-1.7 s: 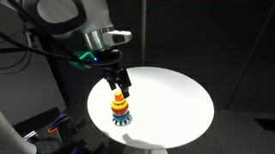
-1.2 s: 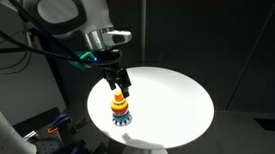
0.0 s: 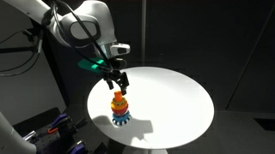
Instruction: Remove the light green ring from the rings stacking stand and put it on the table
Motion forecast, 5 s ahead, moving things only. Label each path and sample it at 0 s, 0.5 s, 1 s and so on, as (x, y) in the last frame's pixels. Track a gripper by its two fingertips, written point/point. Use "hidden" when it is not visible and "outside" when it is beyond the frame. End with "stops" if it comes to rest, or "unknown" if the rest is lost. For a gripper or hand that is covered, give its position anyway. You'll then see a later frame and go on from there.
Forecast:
light green ring: (119, 101) (119, 101) (119, 101) (119, 101) (119, 101) (119, 101) (119, 101) (119, 101) (119, 100) (120, 97) (123, 91)
gripper: (124, 95)/(112, 90) (125, 98)/(114, 92) (125, 98)/(114, 92) (125, 98)/(113, 92) (124, 99)/(112, 93) (124, 100)/(112, 95) (125, 101)/(113, 96) (124, 103)/(114, 98) (124, 103)/(115, 99) (125, 99)/(116, 96) (125, 93)/(116, 89)

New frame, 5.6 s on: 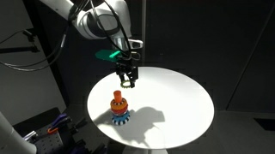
light green ring: (126, 84) (135, 95) (137, 107) (137, 112) (138, 115) (139, 122) (140, 127) stops
gripper: (132, 88)/(124, 84) (140, 99)/(132, 94) (142, 112)/(134, 106) (142, 118)/(134, 112) (142, 120)/(136, 114) (144, 122)/(136, 114) (141, 118)/(132, 113) (142, 106)/(132, 102) (140, 92)/(130, 90) (135, 83)/(124, 81) (130, 80)/(118, 76)

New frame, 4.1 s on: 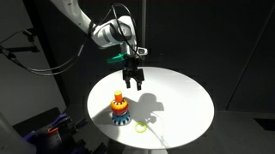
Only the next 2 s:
gripper: (139, 90)/(130, 89) (135, 83)/(123, 80) (129, 80)/(117, 75) (117, 72)/(105, 67) (106, 64)/(95, 60)

